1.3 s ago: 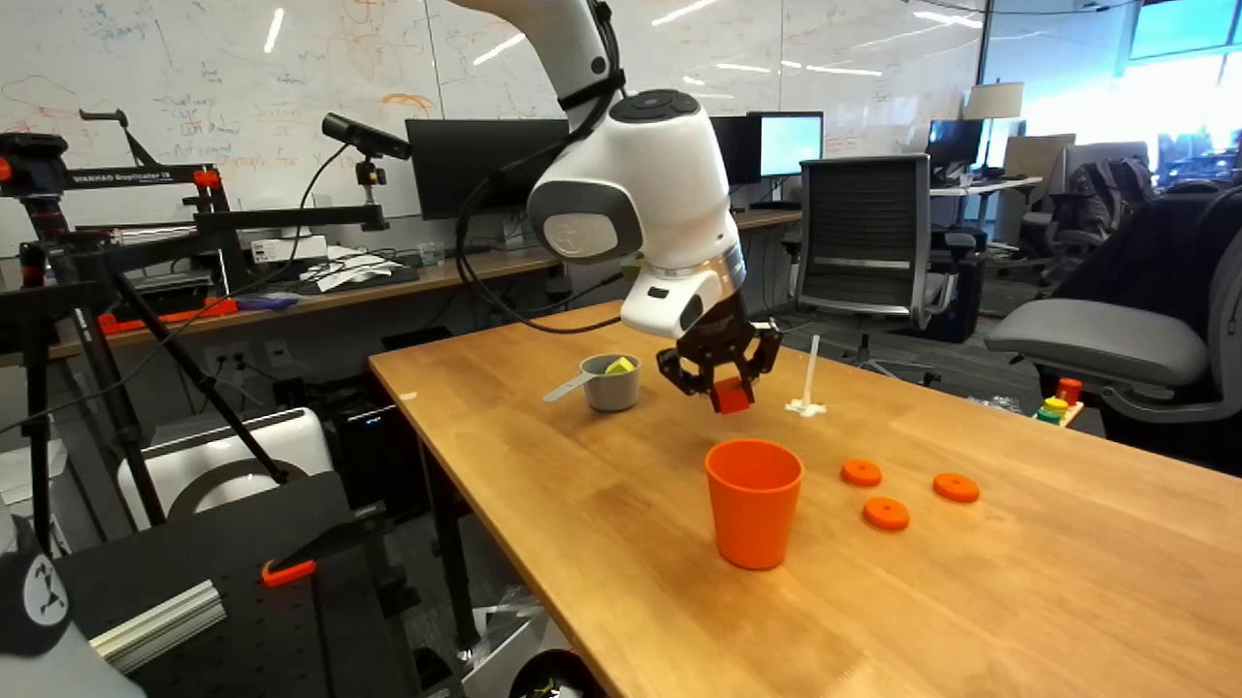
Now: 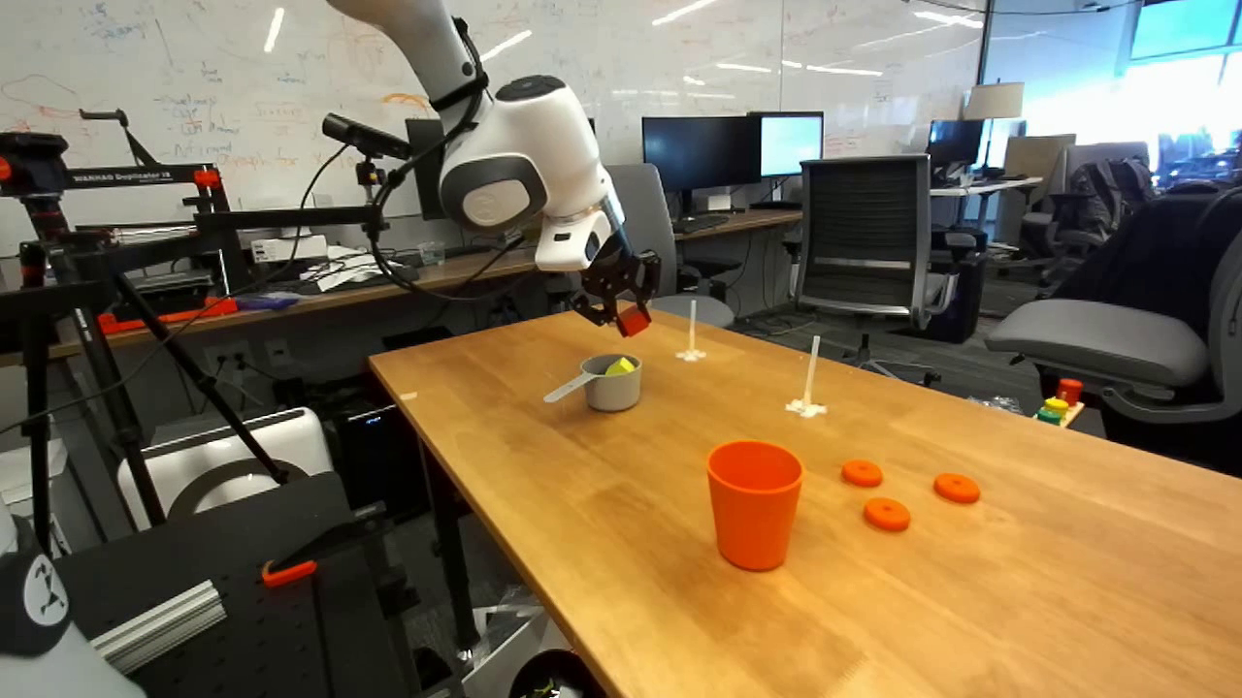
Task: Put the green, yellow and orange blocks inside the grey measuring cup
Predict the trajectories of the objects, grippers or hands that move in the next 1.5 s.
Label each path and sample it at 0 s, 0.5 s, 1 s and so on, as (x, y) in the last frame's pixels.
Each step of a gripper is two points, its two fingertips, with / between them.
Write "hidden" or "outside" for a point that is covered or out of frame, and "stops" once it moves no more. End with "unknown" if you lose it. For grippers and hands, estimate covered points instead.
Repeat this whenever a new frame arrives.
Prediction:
orange block: (633, 320) (618, 341) (604, 357) (600, 363)
gripper: (624, 331)/(644, 319) (606, 351)/(627, 340) (587, 357)/(624, 338) (583, 309)/(633, 280)

